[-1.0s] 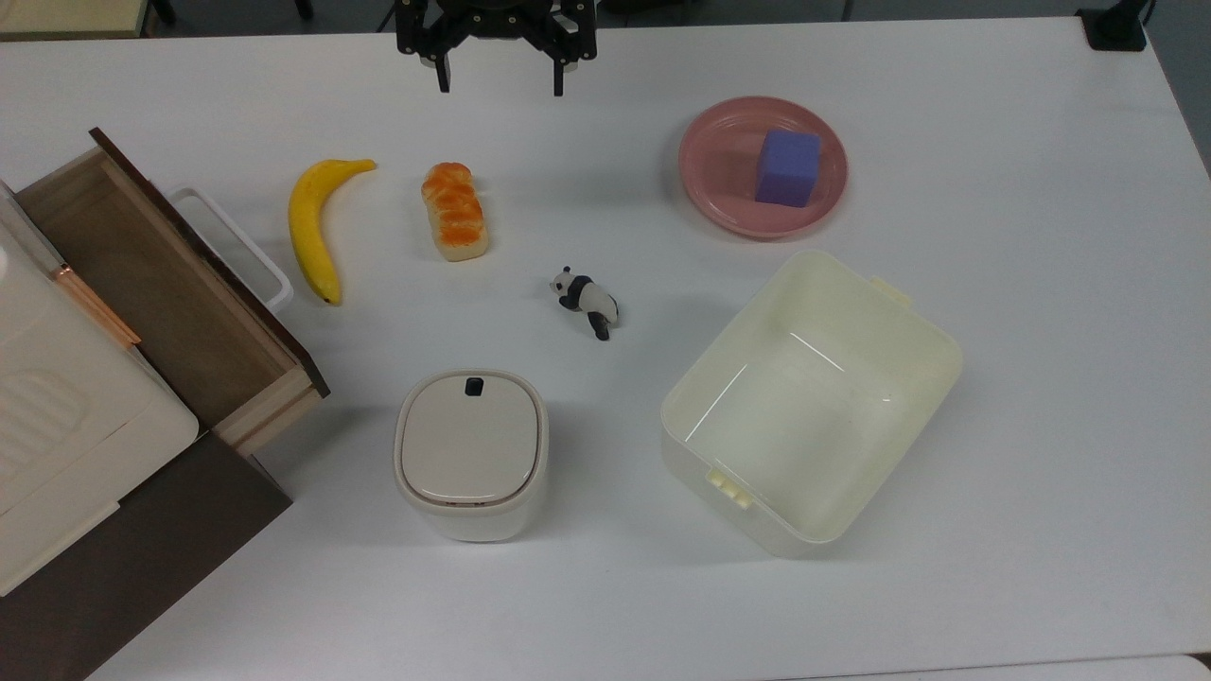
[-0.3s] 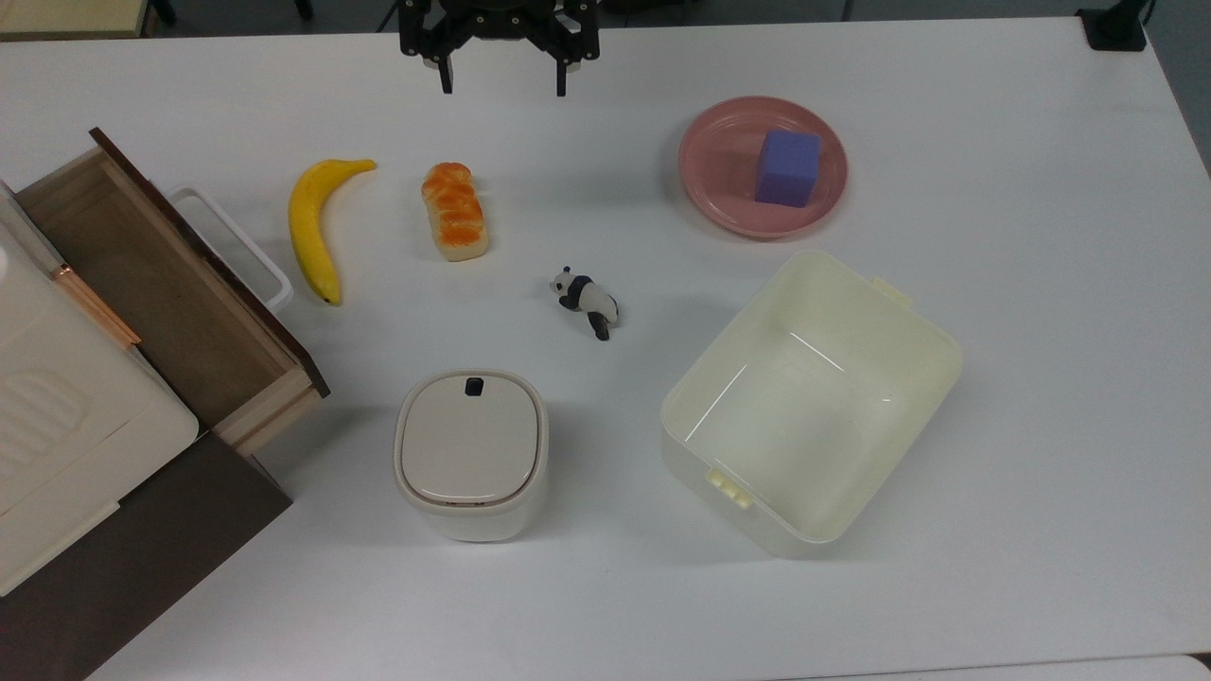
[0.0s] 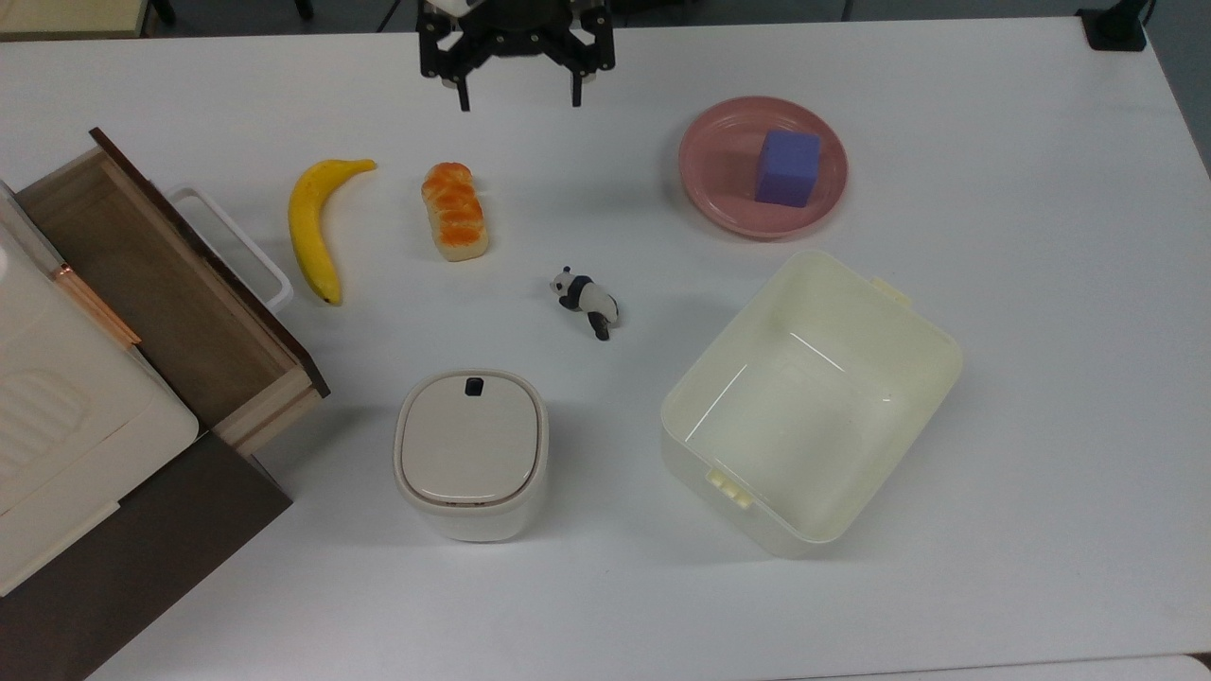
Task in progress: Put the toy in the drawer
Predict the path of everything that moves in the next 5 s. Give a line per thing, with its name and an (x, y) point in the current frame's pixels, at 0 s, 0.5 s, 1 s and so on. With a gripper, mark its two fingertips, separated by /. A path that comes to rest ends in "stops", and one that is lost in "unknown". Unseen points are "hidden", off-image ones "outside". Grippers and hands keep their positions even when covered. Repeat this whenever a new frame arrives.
black and white panda toy: (587, 303) (587, 303) (587, 303) (587, 303) (587, 303) (589, 302) (547, 296) (357, 260) (214, 233) (180, 263) hidden
gripper: (470, 104)/(571, 100) (536, 181)/(626, 162) (566, 262)/(639, 227) (562, 295)/(625, 257) (568, 301)/(609, 270) (578, 306)/(602, 287) (545, 298)/(574, 280) (320, 259)/(360, 245) (189, 229)/(232, 215) (123, 232)/(197, 212) (123, 241)/(223, 216)

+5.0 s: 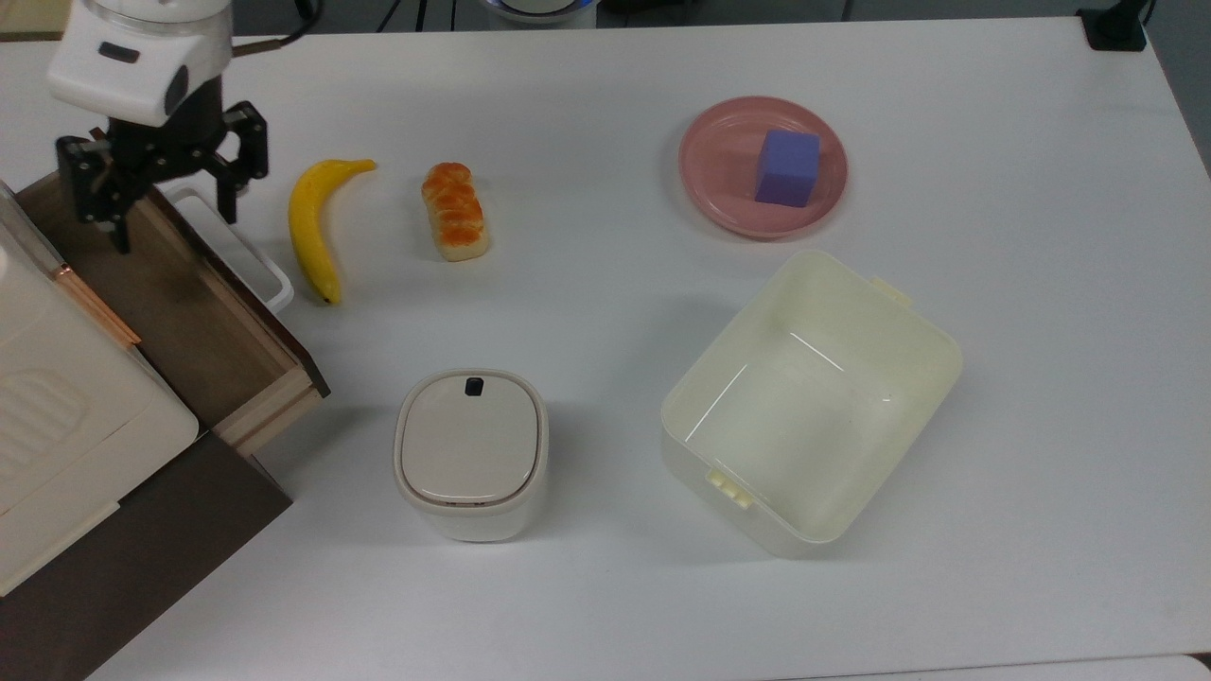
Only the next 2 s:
gripper: (127, 242)/(226, 217) (267, 245)/(371, 228) (378, 173)/(484, 166) (443, 108)/(548, 115) (419, 89)/(525, 96)

